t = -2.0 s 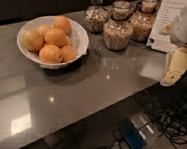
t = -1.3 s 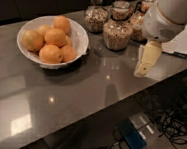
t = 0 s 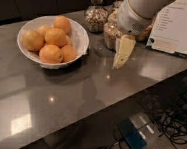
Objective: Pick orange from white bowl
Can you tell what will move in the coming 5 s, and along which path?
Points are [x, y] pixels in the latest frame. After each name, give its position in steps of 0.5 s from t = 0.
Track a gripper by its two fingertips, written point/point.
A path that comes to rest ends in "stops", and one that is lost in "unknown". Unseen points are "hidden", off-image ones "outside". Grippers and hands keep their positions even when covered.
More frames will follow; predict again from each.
robot gripper: [108, 20]/[117, 67] [97, 12]/[107, 59] [89, 9]/[101, 56] [83, 9]/[97, 55] [74, 6]/[91, 51] [65, 2]/[87, 46] [62, 2]/[84, 45] [58, 3]/[81, 45] [55, 5]/[77, 46] [51, 12]/[73, 51] [51, 15]/[70, 49]

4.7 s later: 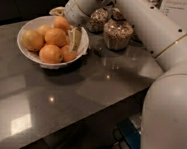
robot gripper: [50, 13]/[72, 52] [51, 17]/[69, 48] [51, 18]/[67, 46] [49, 19]/[65, 46] [47, 21]/[63, 46] [45, 24]/[61, 47] [45, 29]/[60, 47] stops

